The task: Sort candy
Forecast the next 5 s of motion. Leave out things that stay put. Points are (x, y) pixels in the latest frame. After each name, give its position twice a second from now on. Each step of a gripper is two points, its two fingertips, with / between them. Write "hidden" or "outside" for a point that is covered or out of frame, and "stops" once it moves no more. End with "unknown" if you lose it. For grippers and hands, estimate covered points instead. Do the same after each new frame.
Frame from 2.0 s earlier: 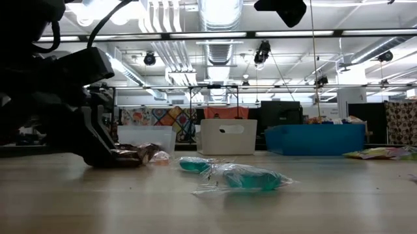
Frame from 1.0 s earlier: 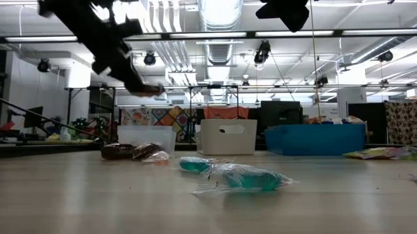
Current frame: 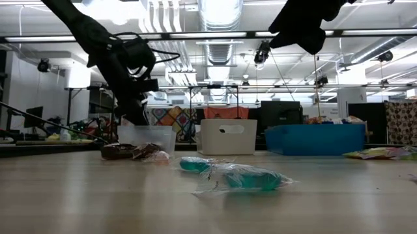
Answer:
yellow and pink candy packet: (373, 153) (373, 153) (373, 153) (373, 153) (373, 153) (373, 153) (373, 153) (370, 153) (354, 145) (324, 122) (288, 91)
robot's left gripper: (148, 130)/(148, 132) (150, 121)/(150, 124) (156, 83)/(159, 83) (157, 79)/(161, 78) (158, 84)/(162, 84) (158, 84)/(162, 84) (158, 84)/(162, 84) (158, 84)/(162, 84) (161, 82)/(164, 81) (169, 67)/(169, 65) (160, 50)/(154, 42)
robot's right gripper: (271, 33)/(272, 45) (299, 66)/(304, 76) (371, 110)/(382, 109) (364, 127)/(373, 124) (357, 130)/(359, 129) (346, 130)/(356, 127) (366, 148)/(387, 140) (361, 160)/(374, 157) (353, 150)/(353, 150) (323, 122)/(323, 122) (272, 72)/(272, 72)

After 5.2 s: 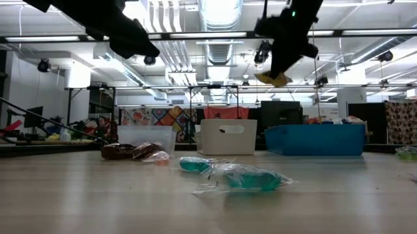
yellow and pink candy packet: (274, 79) (302, 109) (312, 120) stops
teal candy in clear wrapper: (197, 164) (197, 164) (197, 164) (197, 164) (197, 164) (197, 164) (199, 164) (204, 150) (208, 84) (208, 68) (212, 103)
robot's left gripper: (156, 53)/(147, 44) (156, 80)/(146, 70) (166, 68)/(156, 57) (165, 69)/(156, 58) (171, 91)/(158, 81) (196, 139)/(180, 145) (204, 159)/(193, 172) (199, 162)/(194, 168) (202, 88)/(201, 88) (205, 67)/(205, 67) (212, 104)/(212, 104)
robot's right gripper: (273, 79)/(273, 79) (307, 113)/(307, 113) (309, 118)/(310, 117) (302, 117)/(312, 115) (283, 95)/(292, 98) (283, 73)/(291, 80) (293, 58)/(300, 68) (299, 53)/(305, 63) (307, 63)/(314, 71) (307, 76)/(314, 86) (303, 83)/(309, 93)

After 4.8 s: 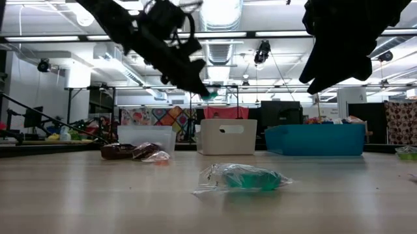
teal candy in clear wrapper: (210, 95) (216, 116) hidden hidden hidden hidden hidden hidden hidden hidden hidden
yellow and purple candy packet: (416, 178) (416, 178) (416, 178) (416, 178) (416, 178) (416, 178) (416, 179) (416, 175) (403, 158) (375, 148) (352, 157)
robot's left gripper: (207, 94)/(207, 94) (214, 114)/(215, 114) (214, 115)/(216, 116) (217, 94)/(221, 94) (194, 52)/(195, 49) (166, 45)/(165, 39) (165, 35)/(163, 28) stops
robot's right gripper: (303, 83)/(310, 93) (303, 83)/(310, 93) (303, 83)/(310, 93) (329, 77)/(335, 94) outside outside outside outside outside (384, 85)/(384, 85) (329, 67)/(329, 67)

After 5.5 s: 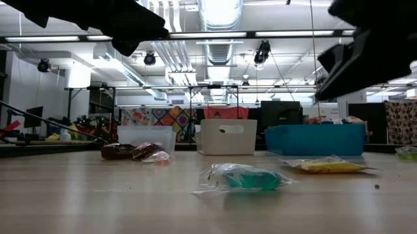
yellow and purple candy packet: (329, 165) (328, 163) (328, 161) (322, 152) (299, 113) (276, 74) (276, 84) (296, 104) (321, 116) hidden hidden
robot's left gripper: (166, 32)/(164, 25) (168, 29)/(166, 22) (169, 32)/(167, 25) (170, 33)/(168, 26) (170, 34)/(169, 28) (174, 25)/(174, 19) (167, 44)/(168, 43) (156, 55)/(158, 55) (160, 49)/(161, 50) (160, 51)/(161, 51) (157, 61)/(159, 61)
robot's right gripper: (322, 97)/(320, 97) (329, 116)/(314, 119) (329, 174)/(313, 163) (334, 178)/(319, 171) (325, 158)/(322, 158) (279, 75)/(279, 75) (259, 67)/(259, 67) (302, 107)/(303, 107) (330, 112)/(330, 112) (323, 111)/(326, 110) (312, 109)/(320, 107)

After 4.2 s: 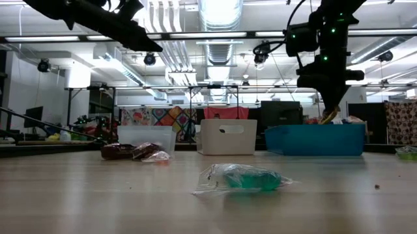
pink candy in clear wrapper: (158, 158) (158, 158) (158, 158) (158, 158) (158, 158) (158, 158) (159, 158) (172, 129) (192, 81) (208, 89) (212, 111)
robot's left gripper: (160, 49)/(161, 50) (159, 54)/(160, 54) (160, 61)/(160, 58) (144, 85)/(145, 81) (131, 129)/(135, 126) (155, 150)/(164, 147) (156, 160)/(173, 158) (162, 156)/(163, 156) (188, 85)/(188, 85) (207, 92)/(207, 92) (214, 111)/(214, 111)
robot's right gripper: (330, 112)/(330, 112) (319, 111)/(326, 109) (303, 106)/(311, 105) (289, 101)/(296, 100) (289, 97)/(295, 97) (289, 97)/(295, 97) (293, 99)/(298, 99) (293, 99)/(298, 99) (291, 99)/(297, 99) (290, 98)/(296, 98) (287, 97)/(294, 98)

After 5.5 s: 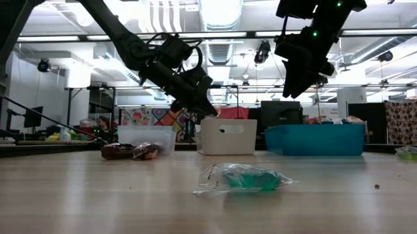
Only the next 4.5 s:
lime green candy in clear wrapper: (409, 153) (409, 153) (409, 153) (409, 153) (409, 153) (409, 153) (409, 153) (409, 153) (393, 144) (282, 93)
robot's left gripper: (215, 114)/(216, 114) (214, 115)/(217, 113) (213, 110)/(217, 107) (202, 67)/(204, 62) (172, 47)/(172, 39) (161, 40)/(160, 30) (162, 45)/(160, 35) (162, 46)/(161, 37) (162, 46)/(161, 37) (168, 52)/(167, 43)
robot's right gripper: (285, 96)/(292, 97) (285, 96)/(292, 97) (285, 96)/(293, 98) (293, 92)/(301, 99) (373, 111)/(383, 112) (408, 142)/(410, 132) outside outside (406, 148)/(406, 148) (284, 89)/(284, 90)

